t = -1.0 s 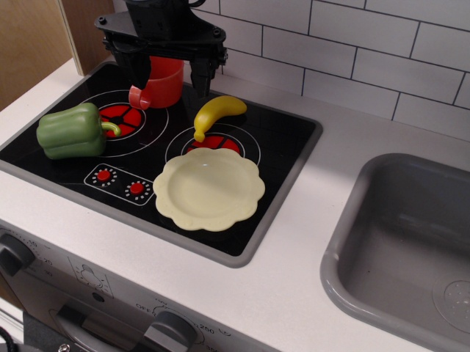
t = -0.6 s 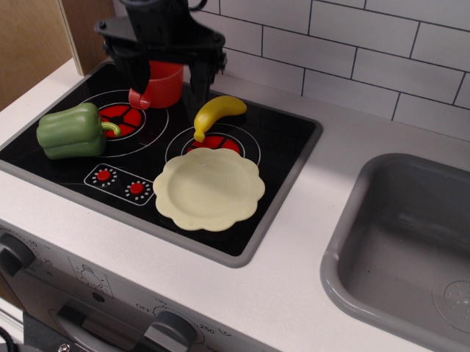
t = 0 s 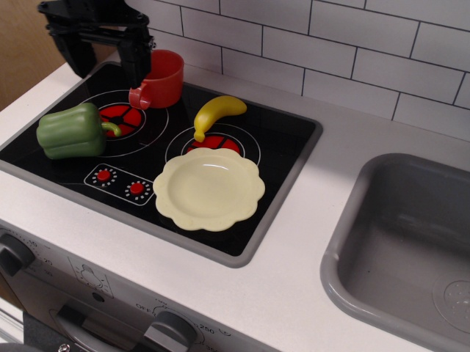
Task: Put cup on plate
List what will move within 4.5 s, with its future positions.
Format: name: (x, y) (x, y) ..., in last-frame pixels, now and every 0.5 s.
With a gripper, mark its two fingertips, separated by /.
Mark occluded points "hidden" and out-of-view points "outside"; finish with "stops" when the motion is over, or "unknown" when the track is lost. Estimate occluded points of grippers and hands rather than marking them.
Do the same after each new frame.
red plastic cup: (158, 80) (158, 80) (158, 80) (159, 74) (157, 50) (181, 92) (196, 147) (208, 163) (204, 169) (204, 169)
black robot gripper: (82, 78)/(137, 87) (94, 89)/(145, 101) (112, 98)/(157, 111) (126, 103)/(146, 109) (123, 81)/(142, 87) (135, 124)/(152, 131) (140, 182)/(154, 192) (153, 194)/(171, 207) (140, 193)/(172, 220) (130, 133)/(180, 162)

